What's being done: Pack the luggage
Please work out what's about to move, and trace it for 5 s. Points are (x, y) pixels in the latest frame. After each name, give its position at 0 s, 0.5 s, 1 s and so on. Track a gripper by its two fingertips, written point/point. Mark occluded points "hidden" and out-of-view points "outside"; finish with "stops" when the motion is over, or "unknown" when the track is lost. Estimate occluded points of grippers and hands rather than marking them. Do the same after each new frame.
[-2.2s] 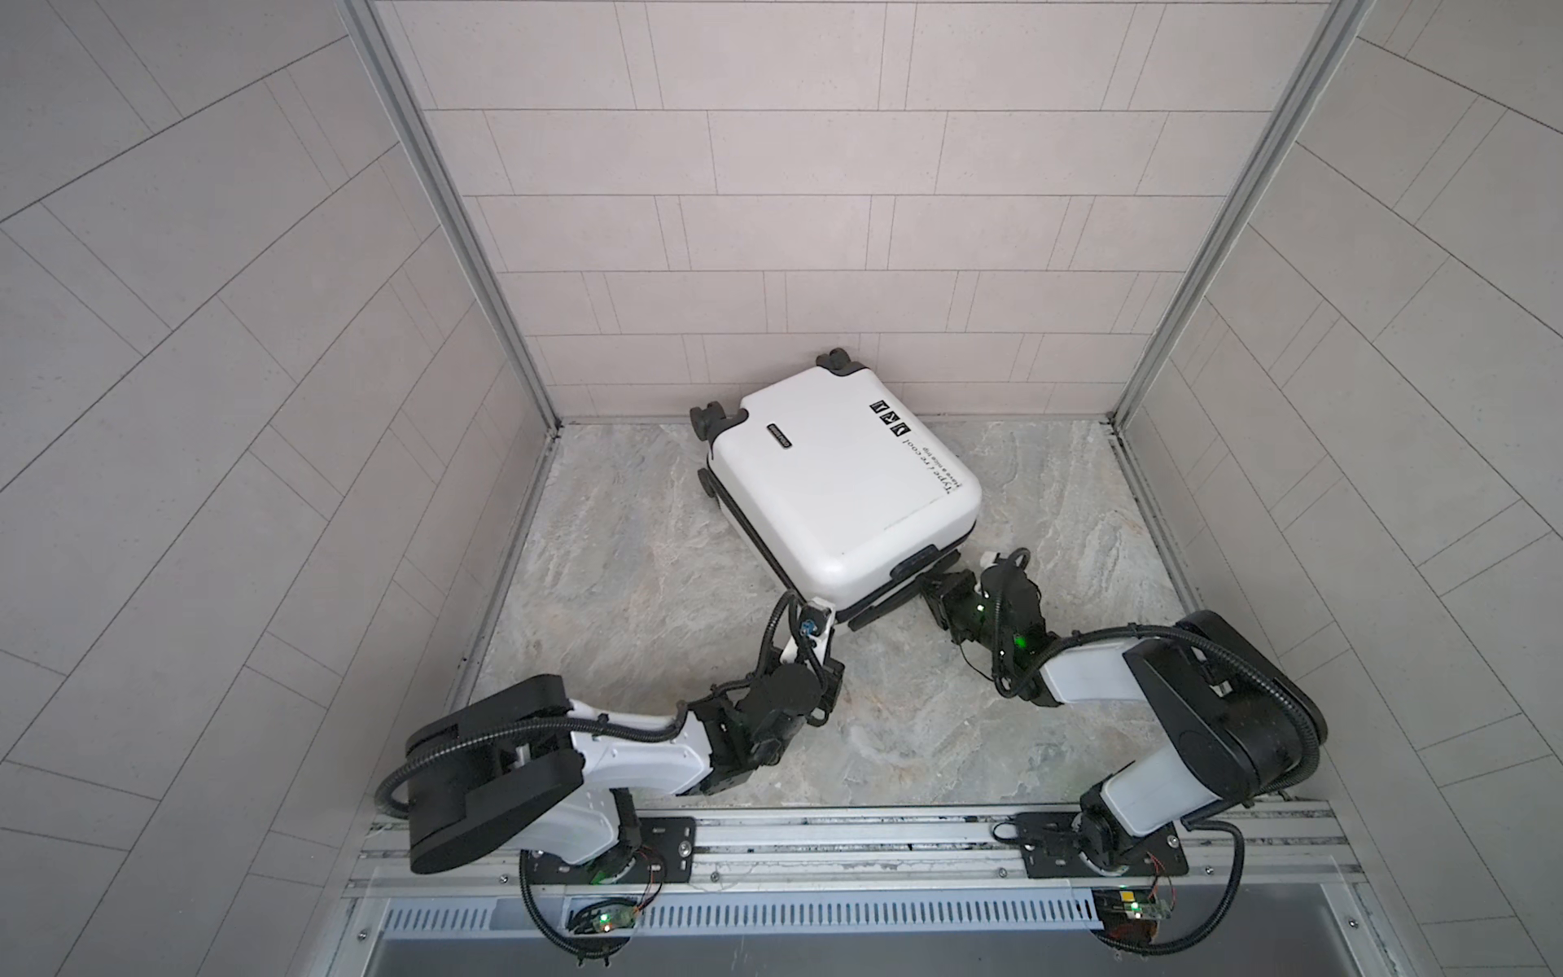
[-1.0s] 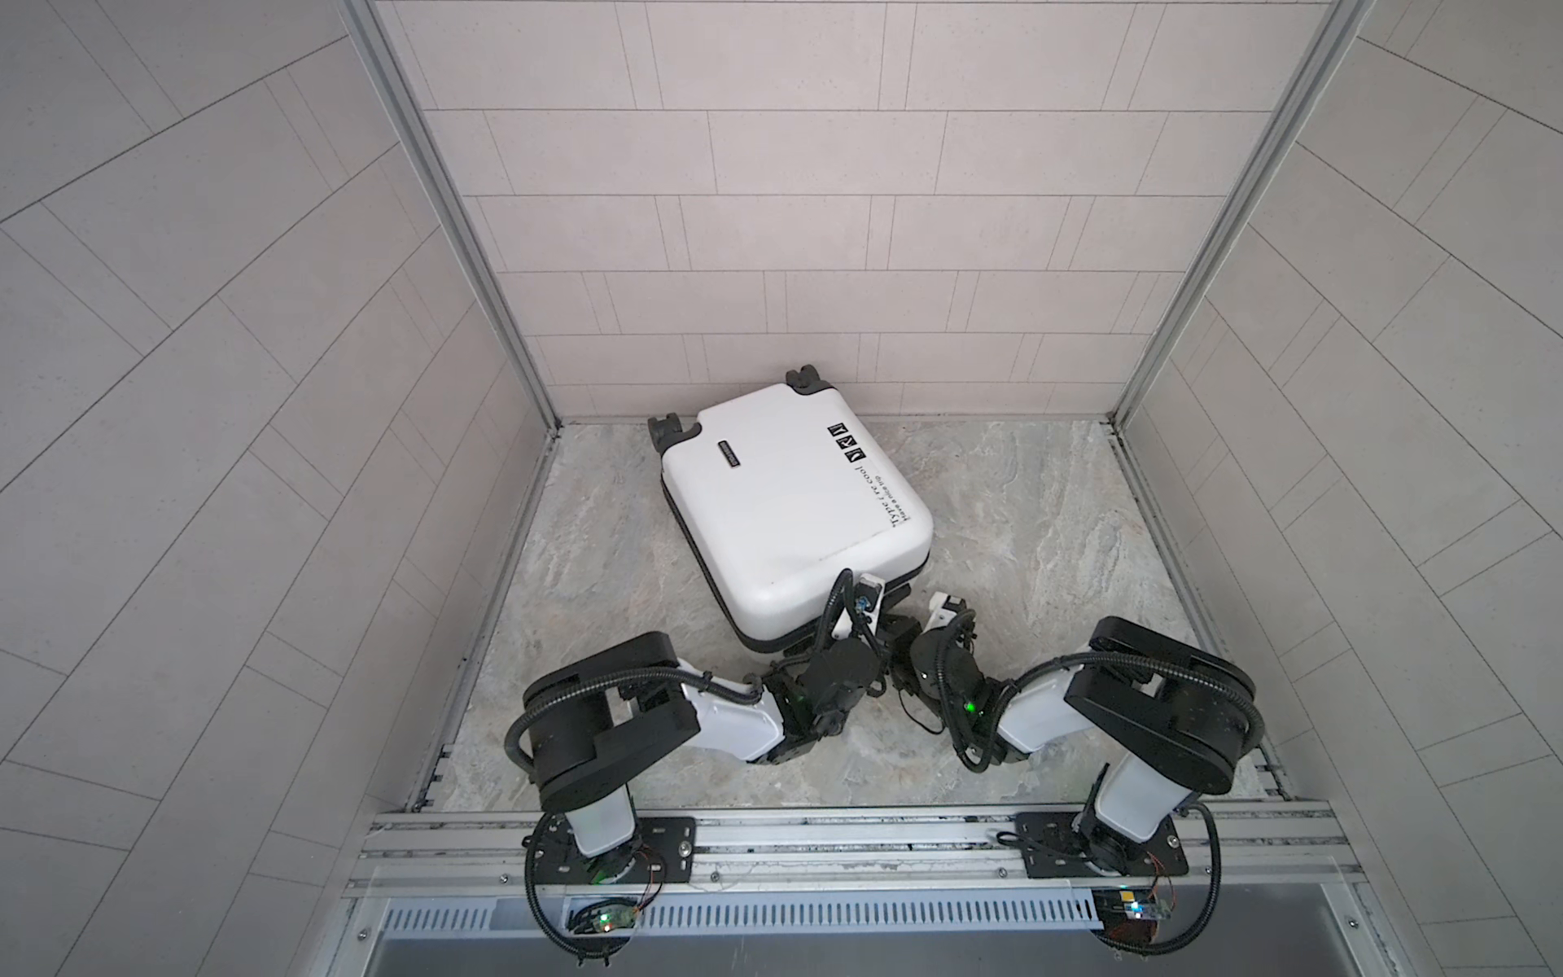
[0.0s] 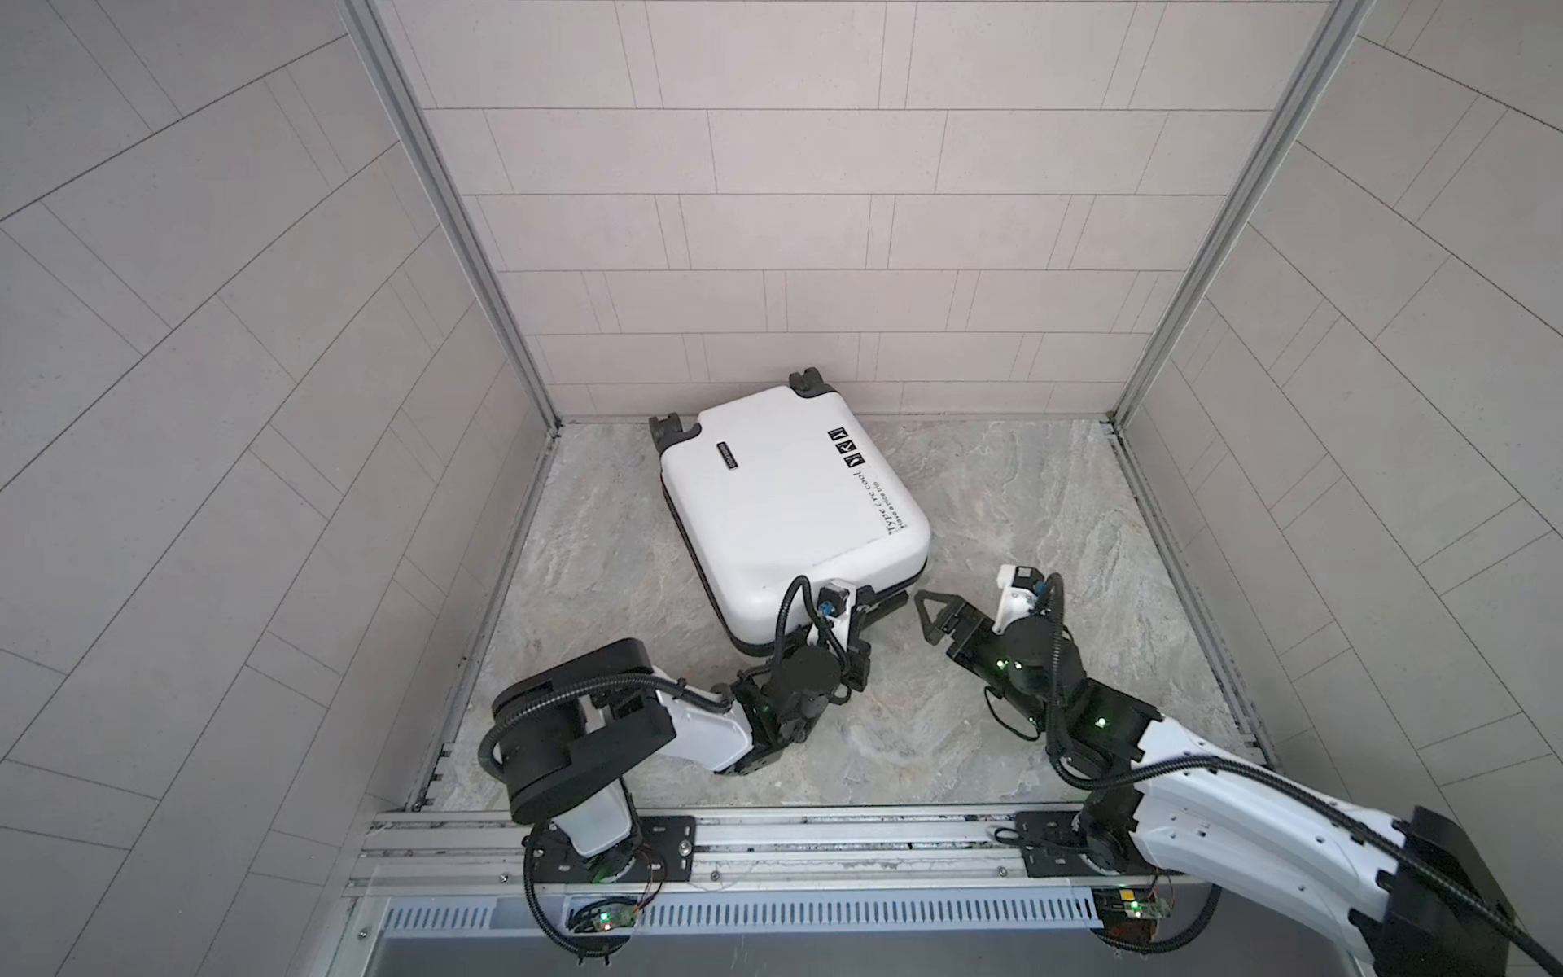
white hard-shell suitcase: (791, 513) (791, 513) (791, 513) (757, 508) stops
left gripper: (855, 613)/(867, 618) (851, 613)/(863, 618) (847, 613)/(860, 618) (801, 623)/(816, 628) (840, 616)/(855, 623) (813, 623)/(838, 623) (792, 616)/(824, 607) (781, 604)/(811, 589) (769, 628)/(799, 615) (761, 647)/(790, 640) (751, 641)/(776, 636)
right gripper: (916, 594)/(928, 635) (902, 552)/(921, 589) (889, 510)/(913, 542) (838, 530)/(860, 567) (821, 530)/(838, 569) (871, 518)/(888, 555) (911, 521)/(925, 558) (929, 543)/(939, 580) (934, 559)/(945, 595) (931, 570)/(943, 603) (924, 571)/(938, 603)

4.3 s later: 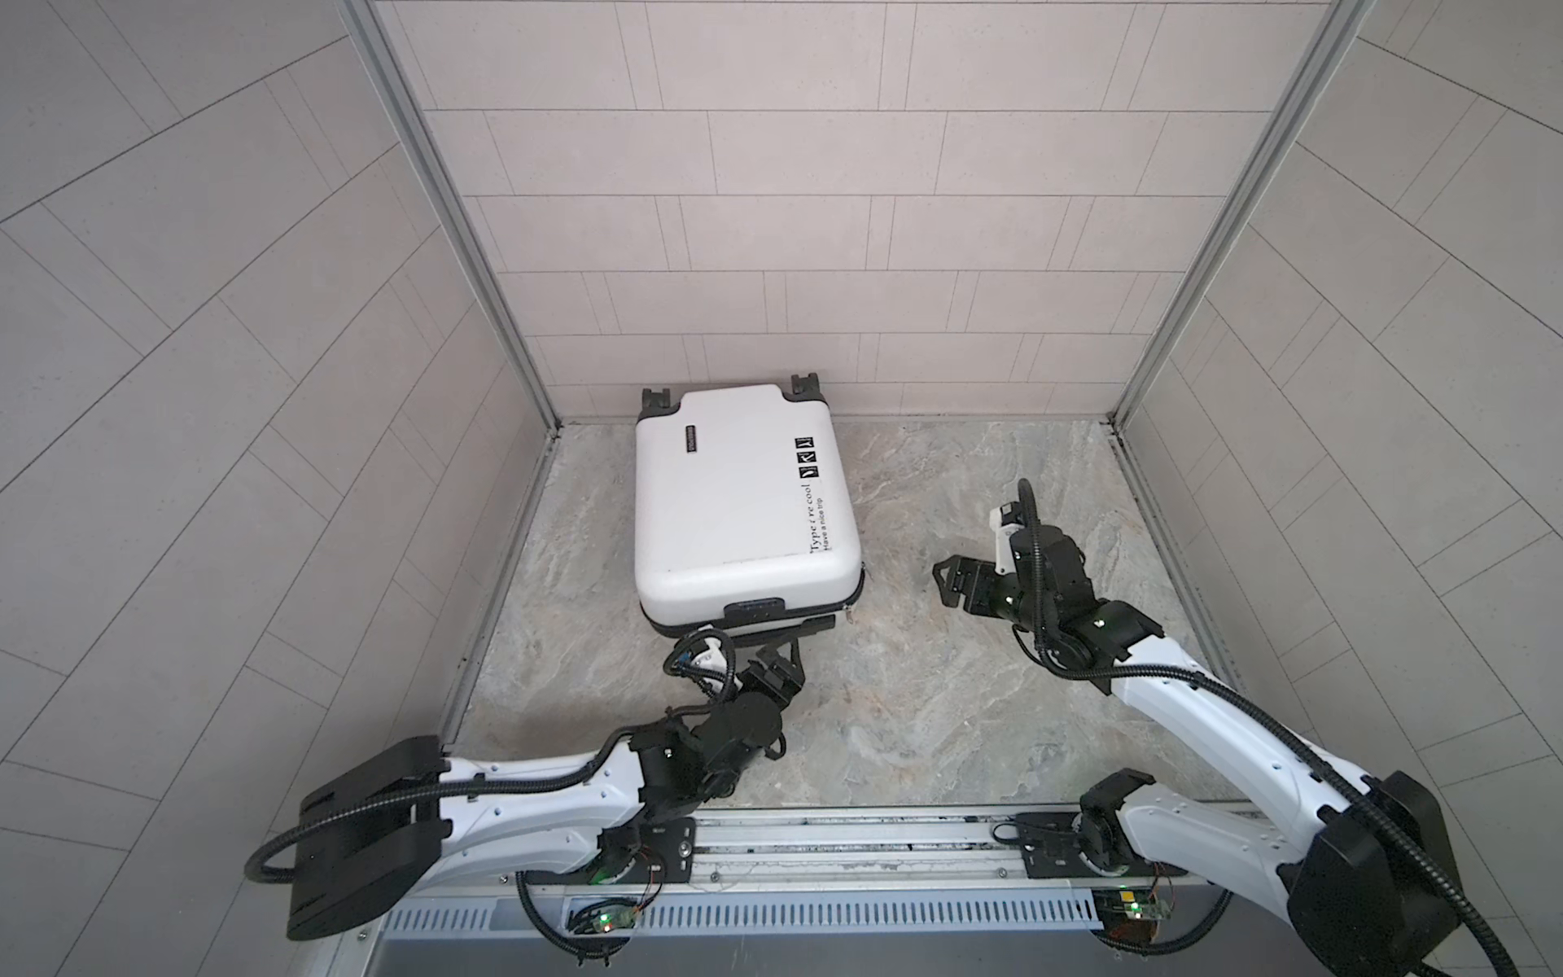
left gripper: (764, 650)/(796, 642) (755, 644)/(781, 637) (745, 637)/(767, 633) (749, 625)/(769, 620) stops
right gripper: (933, 569)/(945, 603) (927, 570)/(940, 603) (921, 572)/(935, 603) (917, 594)/(933, 628) (892, 624)/(915, 664) (855, 626)/(882, 666) (843, 611)/(869, 650) (838, 594)/(862, 633) (845, 591)/(869, 631) (852, 589)/(877, 629) (860, 586)/(884, 628)

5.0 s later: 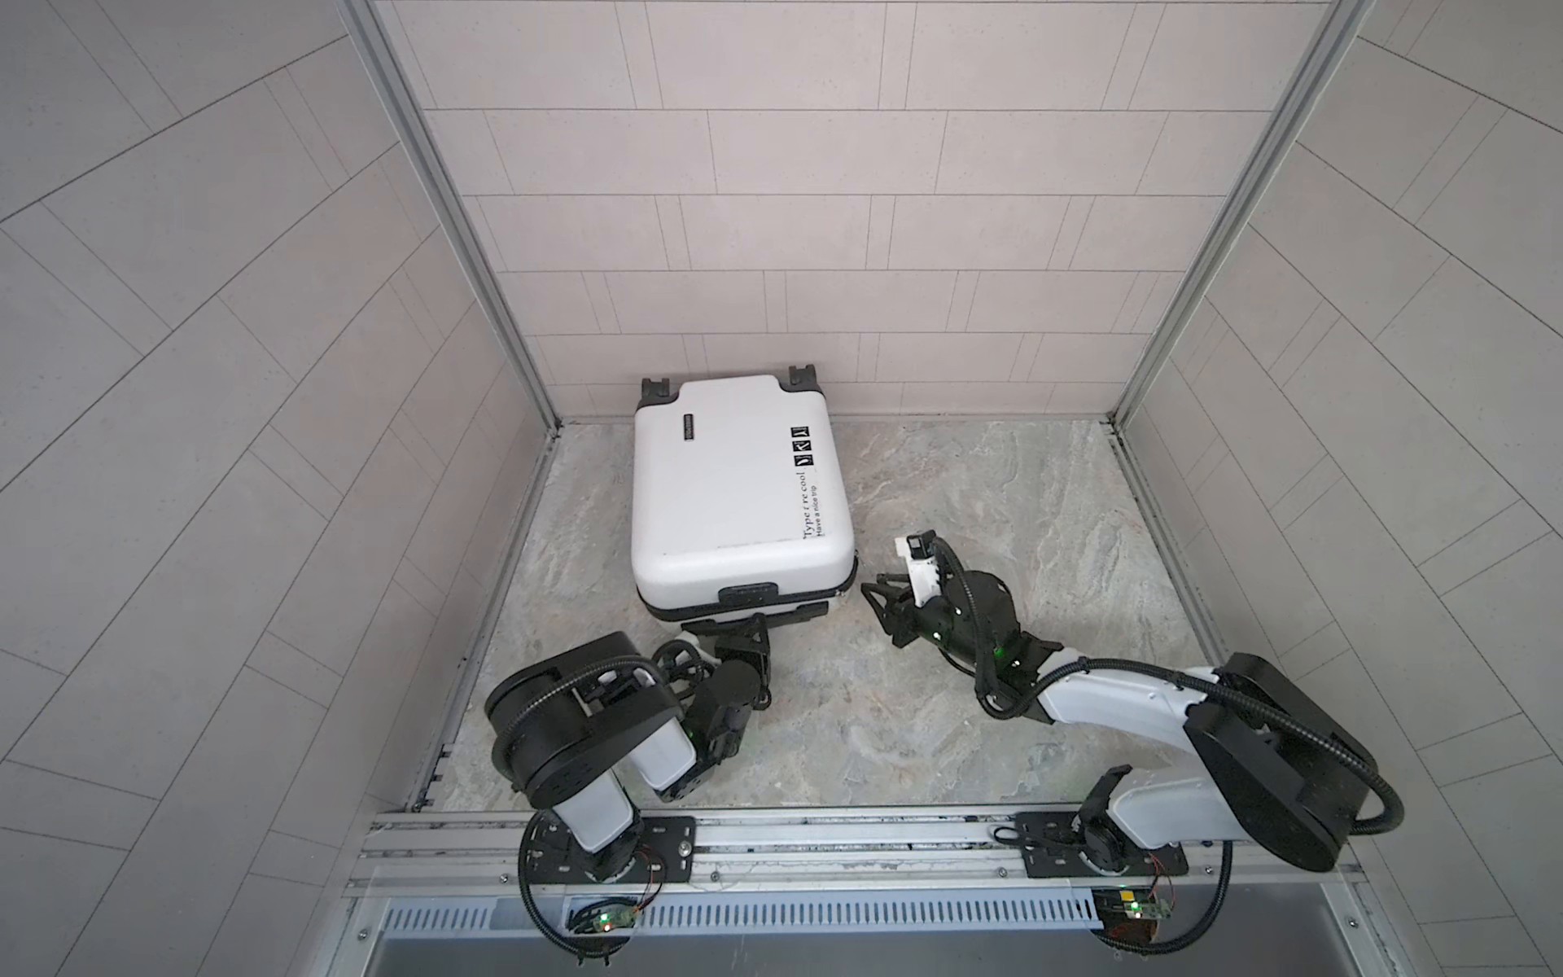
white hard-shell suitcase: (742, 498) (741, 499) (740, 501) (740, 501) (740, 501) (741, 501) (744, 504) (748, 506) (745, 501) (758, 499) (786, 509)
left gripper: (742, 620)/(762, 616) (741, 622)/(761, 617) (740, 623)/(759, 618) (740, 623)/(759, 618) (740, 623)/(759, 618) (741, 624)/(761, 619) (742, 630)/(762, 625) (744, 633)/(763, 628) (743, 631)/(763, 626) (771, 627)/(793, 621) (798, 612)/(829, 605)
right gripper: (860, 586)/(884, 628) (845, 598)/(868, 612) (830, 611)/(852, 596) (828, 613)/(846, 600) (828, 611)/(840, 602) (831, 609)/(839, 603) (844, 602)/(850, 596) (858, 588)/(863, 582) (858, 574)/(863, 568) (872, 571)/(876, 564) (903, 581)/(908, 573)

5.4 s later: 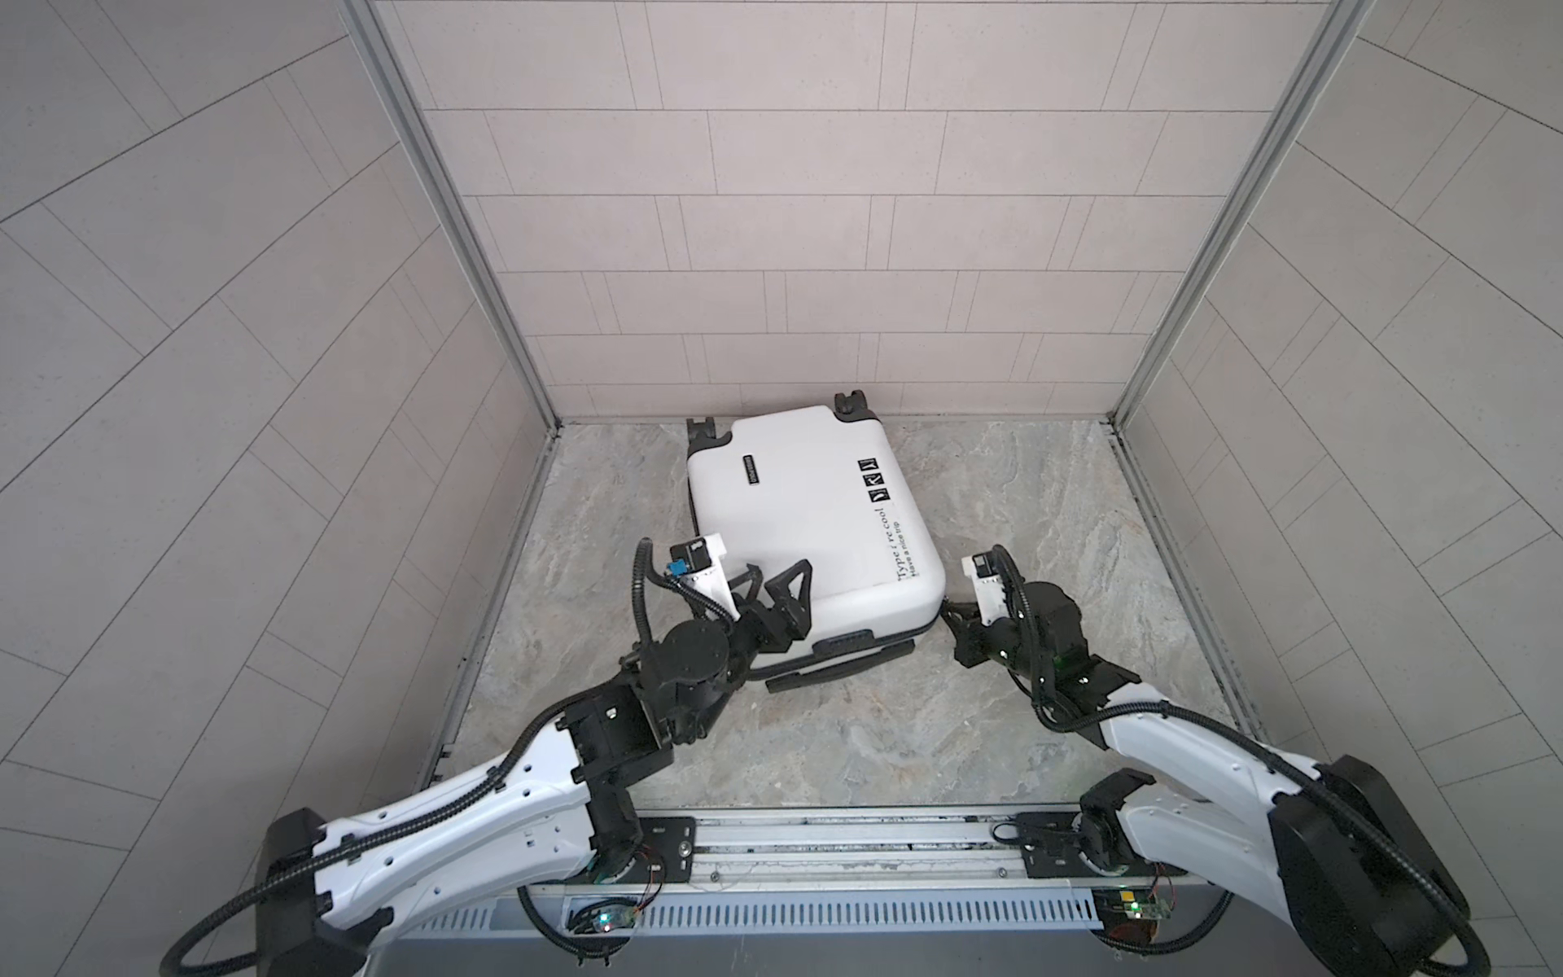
white hard-shell suitcase: (813, 540) (818, 547) (841, 539) (863, 530) (884, 522) (885, 517) (872, 515) stops
left gripper: (755, 569)/(806, 562) (674, 508)/(691, 491) (705, 498)/(719, 494) (736, 487)/(748, 497) (762, 468)/(771, 486) (760, 434)/(771, 447) (715, 413)/(743, 411) (649, 448)/(707, 431) (595, 535)/(670, 529) (599, 554)/(671, 551) (600, 559)/(671, 556)
right gripper: (940, 608)/(947, 601) (970, 594)/(987, 640) (972, 570)/(988, 616) (975, 547)/(988, 591) (973, 527)/(987, 570) (959, 519)/(977, 559) (977, 505)/(997, 515) (1031, 476)/(1065, 444) (1030, 490)/(1098, 484) (1018, 543)/(1093, 541) (1012, 561)/(1092, 561)

